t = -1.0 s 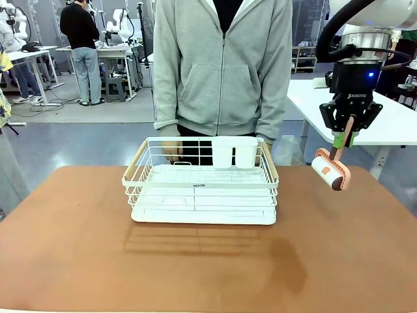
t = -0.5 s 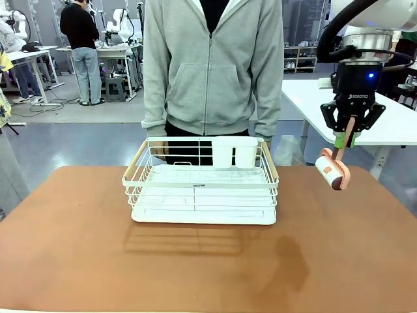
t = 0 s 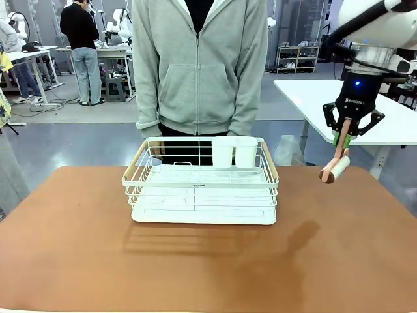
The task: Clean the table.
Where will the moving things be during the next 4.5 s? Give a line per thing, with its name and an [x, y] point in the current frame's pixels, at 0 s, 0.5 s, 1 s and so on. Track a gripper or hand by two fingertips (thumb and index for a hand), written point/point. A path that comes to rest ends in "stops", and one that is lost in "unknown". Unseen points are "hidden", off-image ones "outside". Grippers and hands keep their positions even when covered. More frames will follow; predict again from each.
peach lint roller: [338, 158] [341, 168] [338, 179] [330, 191] [330, 195] [333, 203] [335, 208] stops
human hand on the left: [163, 153]/[160, 160] [159, 154]/[155, 161] [156, 154]/[152, 161] [154, 153]/[150, 161] [155, 153]/[151, 161] [157, 154]/[154, 162] [159, 155]/[156, 162] [162, 155]/[158, 162] [164, 154]/[160, 162] [166, 154]/[162, 162]
robot's right gripper: [345, 148]/[338, 146] [346, 155]/[342, 151] [342, 168]/[339, 163] [333, 180]/[331, 176] [333, 181]/[331, 177] [340, 186]/[329, 167] [351, 187]/[335, 165] stops

